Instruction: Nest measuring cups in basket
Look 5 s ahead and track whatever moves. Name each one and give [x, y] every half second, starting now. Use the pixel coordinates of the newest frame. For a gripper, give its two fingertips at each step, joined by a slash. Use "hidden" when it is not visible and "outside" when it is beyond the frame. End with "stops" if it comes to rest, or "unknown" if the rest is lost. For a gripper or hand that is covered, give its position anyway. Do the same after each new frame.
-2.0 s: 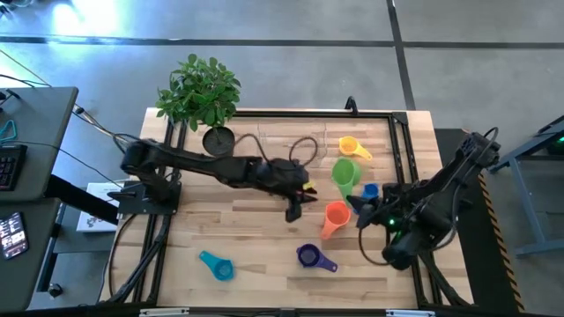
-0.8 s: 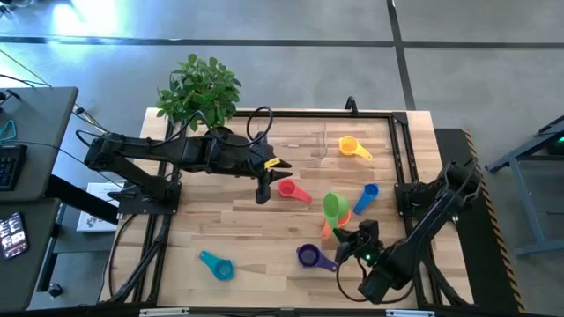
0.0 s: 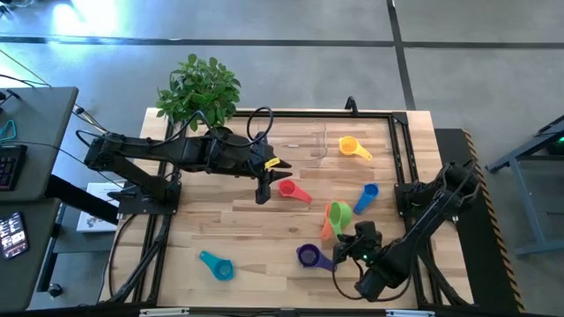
robot's left gripper: [292, 167]/[292, 174] [291, 168]/[292, 174] [291, 168]/[292, 174] [291, 168]/[292, 174] [291, 168]/[292, 174] [291, 168]/[292, 174] [291, 168]/[292, 174] [289, 169]/[289, 175] [284, 171]/[284, 177] [280, 166]/[281, 172] [274, 162]/[275, 168]
robot's right gripper: [338, 234]/[338, 234] [330, 230]/[330, 230] [332, 229]/[332, 229] [332, 231]/[332, 231] [330, 231]/[334, 230] [327, 235]/[331, 235] [327, 238]/[332, 237] [331, 230]/[335, 229] [333, 202]/[337, 199] [330, 215]/[333, 211] [328, 236]/[332, 232]

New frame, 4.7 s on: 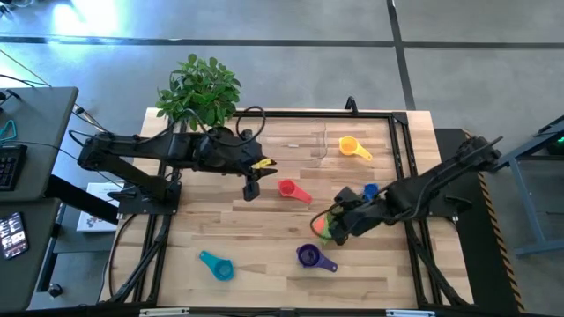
robot's right gripper: [329, 225]/[333, 221] [329, 241]/[333, 237] [333, 245]/[337, 242] [332, 244]/[337, 242] [326, 236]/[331, 234] [329, 236]/[334, 233] [336, 227]/[340, 222] stops

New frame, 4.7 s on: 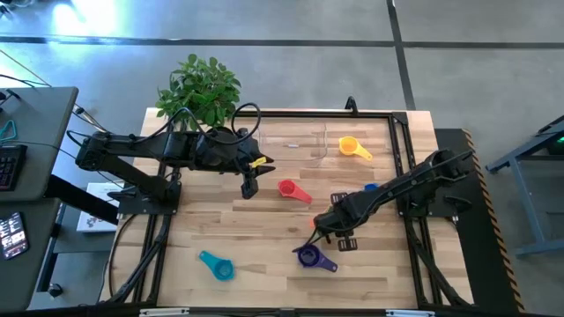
green measuring cup: [330, 223] [339, 228] [347, 234] [352, 237] stops
orange measuring cup: [330, 219] [337, 225] [345, 231] [349, 235] stops
robot's right gripper: [339, 229]/[338, 223] [340, 225]/[340, 225] [353, 232]/[353, 232] [363, 245]/[362, 245] [365, 246]/[363, 242] [365, 244]/[364, 238] [353, 239]/[357, 235] [358, 243]/[363, 242] [350, 261]/[355, 260] [347, 264]/[352, 263] [345, 256]/[350, 254]

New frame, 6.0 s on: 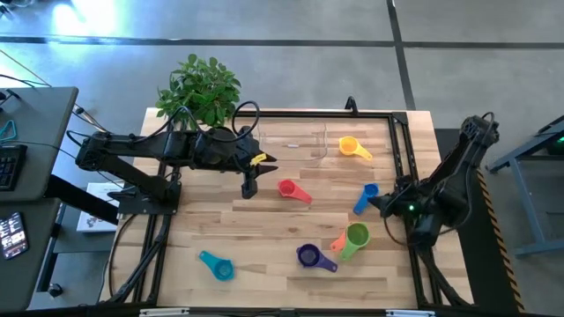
green measuring cup: [354, 240] [354, 240] [354, 240] [354, 240] [354, 240] [354, 238] [352, 234] [350, 232] [351, 234] [352, 231] [353, 227]
robot's left gripper: [277, 161]/[278, 167] [277, 161]/[278, 167] [277, 160]/[278, 166] [278, 159]/[279, 165] [278, 152]/[280, 158] [278, 150]/[280, 156] [278, 150]/[280, 156] [278, 150]/[280, 155] [278, 149]/[280, 155] stops
robot's right gripper: [368, 199]/[371, 198] [365, 208]/[366, 209] [362, 240]/[364, 240] [355, 251]/[357, 251] [349, 261]/[351, 261] [347, 256]/[350, 256] [345, 249]/[347, 249] [346, 249]/[346, 249] [346, 250]/[346, 250] [347, 249]/[347, 249] [347, 243]/[347, 243]

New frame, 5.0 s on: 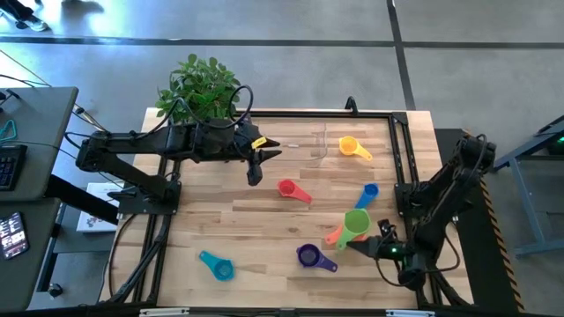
green measuring cup: [353, 227] [363, 200] [373, 166] [376, 151] stops
robot's left gripper: [280, 145]/[282, 151] [293, 163]/[295, 169] [307, 182]/[308, 187] [318, 205]/[318, 210] [324, 218]/[324, 223] [328, 226]/[328, 231] [328, 225]/[328, 229] [327, 229]/[328, 234] [327, 239]/[328, 243] [338, 236]/[339, 240] [335, 229]/[335, 234]
robot's right gripper: [347, 243]/[347, 243] [351, 216]/[351, 216] [360, 182]/[360, 182] [362, 168]/[362, 168] stops

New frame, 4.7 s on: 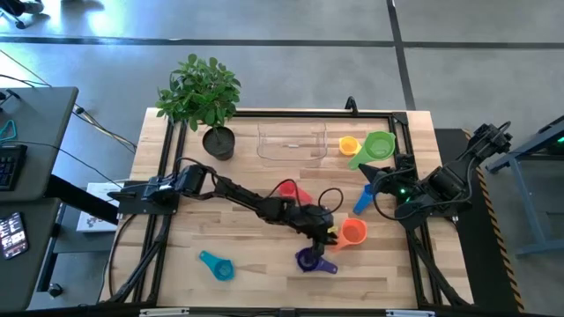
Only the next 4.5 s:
green measuring cup: [375, 149] [375, 149] [375, 149] [369, 159] [358, 189] [354, 216] [352, 225] [351, 230] stops
robot's left gripper: [337, 238]/[337, 243] [335, 229]/[335, 234] [336, 236]/[336, 241] [337, 224]/[336, 229] [322, 199]/[322, 205] [310, 190]/[309, 196] [310, 186]/[310, 192] stops
robot's right gripper: [360, 165]/[360, 165] [360, 165]/[360, 165] [360, 165]/[360, 165] [354, 174]/[354, 174] [344, 208]/[344, 208] [344, 236]/[344, 236] [339, 244]/[339, 244] [342, 246]/[342, 246] stops

